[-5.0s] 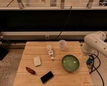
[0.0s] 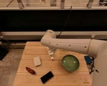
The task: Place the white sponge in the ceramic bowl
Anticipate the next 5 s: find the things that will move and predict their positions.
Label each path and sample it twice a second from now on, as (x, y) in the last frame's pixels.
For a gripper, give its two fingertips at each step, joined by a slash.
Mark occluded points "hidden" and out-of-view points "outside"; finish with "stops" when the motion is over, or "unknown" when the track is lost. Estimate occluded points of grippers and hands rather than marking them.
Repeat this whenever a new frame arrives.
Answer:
robot's right gripper: (59, 57)/(52, 48) (57, 57)/(50, 48) (56, 56)/(48, 49) (54, 56)/(46, 49) (54, 56)/(46, 49) (53, 56)/(45, 50) (53, 56)/(44, 51) (52, 57)/(43, 52) (51, 57)/(42, 53) (50, 57)/(41, 53) (49, 58)/(40, 55)

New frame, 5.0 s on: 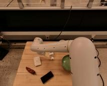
white sponge: (37, 61) (38, 61) (40, 61) (41, 60) (42, 60) (43, 59) (45, 59) (46, 59) (47, 58) (48, 58) (49, 57)
robot's right gripper: (49, 58)/(40, 55) (48, 58)/(38, 57) (46, 59)/(35, 58) (45, 60)/(35, 60) (45, 60)/(35, 60) (44, 61)/(36, 61) (42, 61)/(39, 61) (41, 61)/(40, 61) (42, 60)/(42, 60) (45, 57)/(44, 57) (49, 55)/(49, 55)

